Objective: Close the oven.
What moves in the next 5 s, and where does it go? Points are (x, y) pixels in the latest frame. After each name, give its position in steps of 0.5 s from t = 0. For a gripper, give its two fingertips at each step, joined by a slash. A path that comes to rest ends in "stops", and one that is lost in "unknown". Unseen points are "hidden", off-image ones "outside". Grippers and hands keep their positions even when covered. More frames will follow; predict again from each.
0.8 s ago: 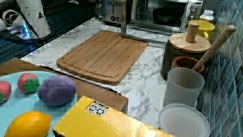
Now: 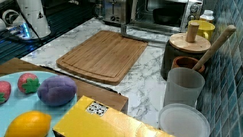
robot gripper: outside outside outside (134, 23)/(152, 29) (133, 26)/(149, 33) (133, 28)/(146, 37) (135, 26)/(146, 35) (136, 24)/(146, 34) (136, 26)/(145, 35) (136, 24)/(144, 33) (134, 22)/(144, 29)

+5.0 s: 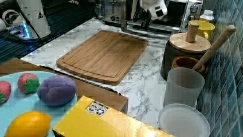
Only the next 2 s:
toaster oven glass door: (151, 27) (154, 21) (156, 16) (157, 13) (158, 11)

